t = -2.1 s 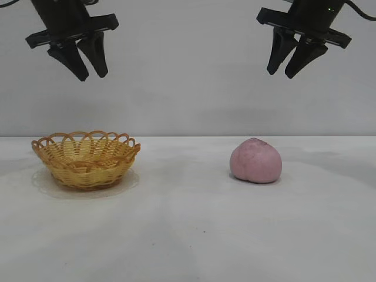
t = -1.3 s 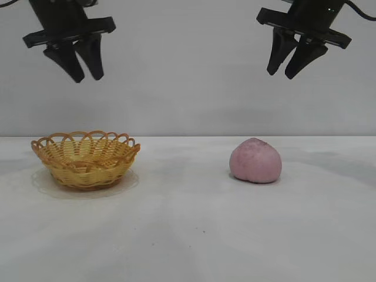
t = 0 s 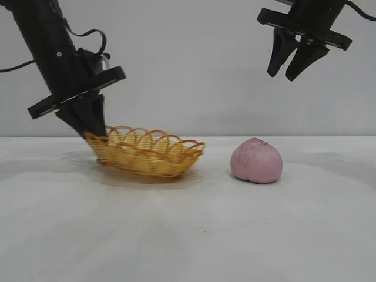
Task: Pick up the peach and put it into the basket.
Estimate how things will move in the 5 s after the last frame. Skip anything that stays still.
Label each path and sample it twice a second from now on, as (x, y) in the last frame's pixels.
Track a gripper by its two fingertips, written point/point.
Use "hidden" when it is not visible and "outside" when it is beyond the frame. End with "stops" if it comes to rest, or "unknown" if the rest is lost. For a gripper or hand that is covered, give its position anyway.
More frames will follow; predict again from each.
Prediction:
yellow wicker basket: (145, 152) (168, 143) (166, 165) (169, 173) stops
left gripper: (92, 143)/(104, 140) (100, 150)/(112, 140) (95, 177)/(107, 166) (94, 188)/(116, 170) outside outside outside outside outside outside outside
right gripper: (271, 76)/(290, 80) (273, 77)/(291, 81) (272, 77)/(291, 82) (272, 77)/(291, 82) (272, 77)/(291, 82) (272, 77)/(291, 82) (272, 78)/(291, 82) (271, 78)/(290, 82) (270, 78)/(289, 83) (269, 84)/(287, 89) (265, 108)/(282, 111)

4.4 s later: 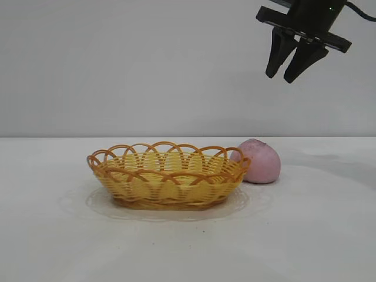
pink peach: (256, 162) (258, 162) (260, 162) (262, 163) (206, 118) (175, 128) (167, 162) (163, 165) stops
right gripper: (270, 78)/(288, 83) (266, 102)/(283, 104) (263, 126)/(278, 126) (260, 150)/(273, 148) (205, 104)/(220, 100) (172, 114)/(186, 109) (160, 130)/(179, 130) (171, 99)/(197, 103) (263, 93)/(288, 94) (334, 74)/(359, 77) outside

